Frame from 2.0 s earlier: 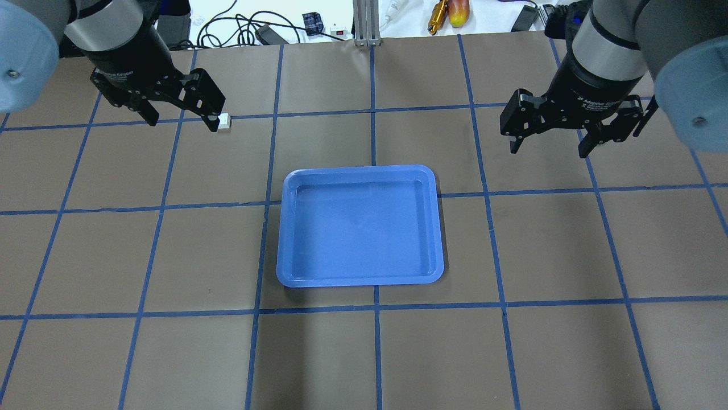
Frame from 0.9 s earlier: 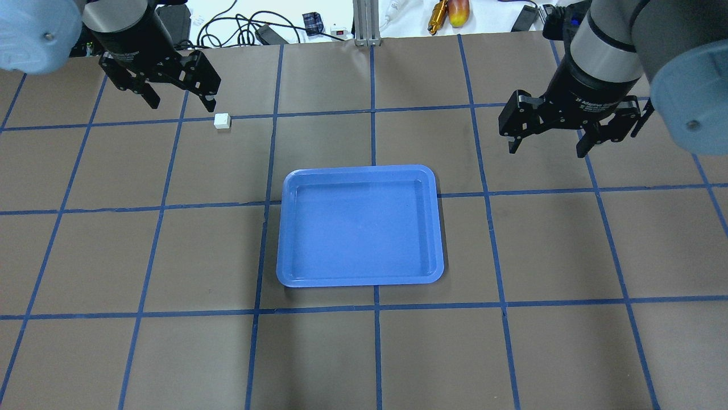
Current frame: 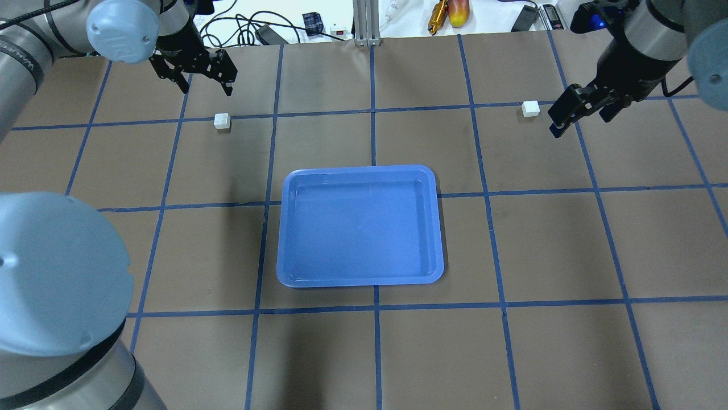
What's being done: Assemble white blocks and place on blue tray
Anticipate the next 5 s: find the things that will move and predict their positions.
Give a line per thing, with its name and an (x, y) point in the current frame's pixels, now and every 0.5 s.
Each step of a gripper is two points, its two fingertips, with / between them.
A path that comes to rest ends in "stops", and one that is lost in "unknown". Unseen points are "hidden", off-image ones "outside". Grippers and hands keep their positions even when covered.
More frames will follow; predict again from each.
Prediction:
white block: (222, 121) (222, 121) (222, 121) (222, 121) (222, 121) (222, 121) (224, 121) (248, 128) (283, 151) (307, 172) (326, 192)
robot's left gripper: (189, 91)/(229, 94) (191, 103)/(227, 107) (199, 115)/(233, 118) (210, 115)/(240, 117) (213, 118)/(239, 118) (215, 120)/(235, 120) (222, 120)/(234, 120) (242, 126)/(255, 125) (276, 149)/(291, 147) (304, 175)/(321, 172) (334, 200)/(350, 198)
robot's right gripper: (554, 133)/(600, 119) (579, 119)/(610, 99) (586, 114)/(606, 91) (581, 118)/(593, 94) (570, 117)/(579, 91) (563, 124)/(566, 96) (549, 123)/(549, 93) (541, 117)/(537, 87) (541, 122)/(536, 92) (538, 123)/(534, 95) (537, 123)/(533, 99)

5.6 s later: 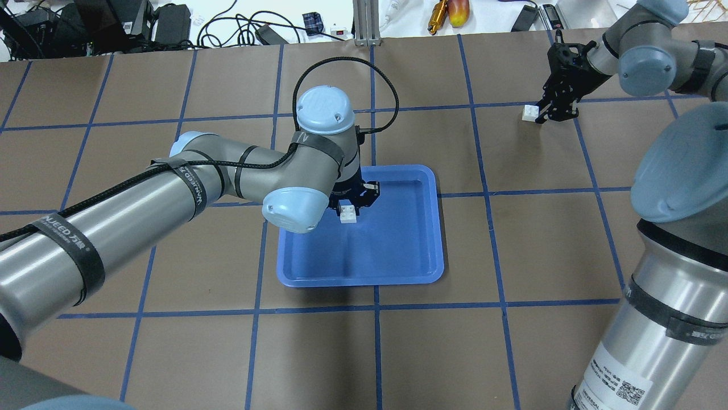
white block: (348, 214) (350, 223) (348, 229) stops
white block: (530, 113) (534, 109) (513, 108) (483, 117) (455, 148) (423, 179) (398, 196) (379, 205) (370, 216) (365, 222) (363, 226)
robot's left gripper: (341, 213)/(356, 212) (344, 222)/(359, 220) (342, 230)/(360, 229) (337, 227)/(364, 225) (324, 214)/(353, 210) (312, 222)/(326, 221) (323, 231)/(323, 231) (327, 234)/(327, 234) stops
robot's right gripper: (538, 121)/(536, 111) (541, 119)/(539, 108) (533, 117)/(530, 106) (489, 124)/(485, 112) (465, 155)/(462, 143) (435, 192)/(432, 179) (398, 206)/(396, 192) (385, 215)/(382, 202) (378, 226)/(376, 212) (376, 230)/(374, 217) (372, 234)/(370, 221)

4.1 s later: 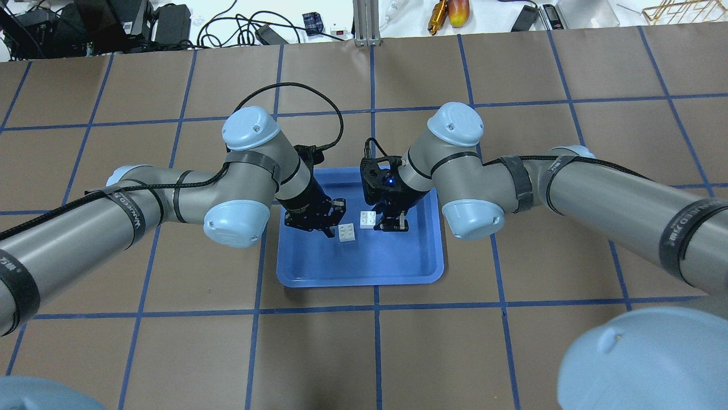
robot's right gripper: (377, 228)/(375, 214) (375, 231)/(373, 218) (372, 235)/(369, 221) (372, 237)/(370, 224) (373, 242)/(371, 229) (372, 239)/(370, 225) (371, 236)/(369, 222) (373, 240)/(370, 214) (377, 232)/(385, 202) (398, 199)/(425, 179) (433, 157)/(467, 145)

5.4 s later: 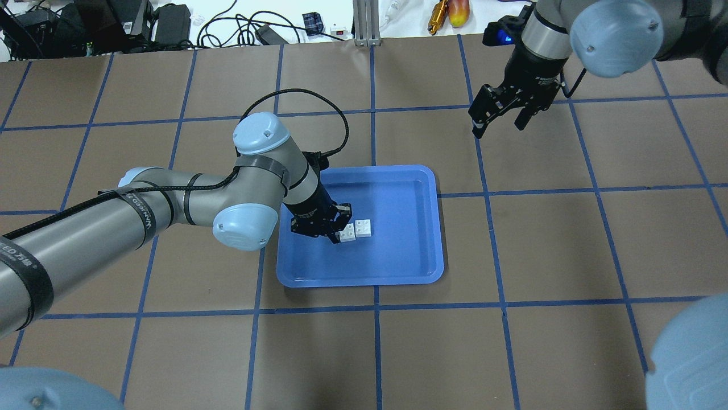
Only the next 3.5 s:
robot's left gripper: (337, 240)/(337, 240) (339, 238)/(339, 238) (343, 235)/(343, 235) (346, 229)/(347, 229) (323, 218)/(324, 218) (255, 192)/(262, 192) (198, 158)/(232, 158) (176, 154)/(232, 156)
robot's right gripper: (479, 134)/(518, 128) (499, 118)/(549, 121) (507, 106)/(564, 114) (505, 109)/(564, 116) (522, 107)/(585, 114) (514, 108)/(578, 117) (504, 119)/(567, 126) (508, 115)/(571, 123)

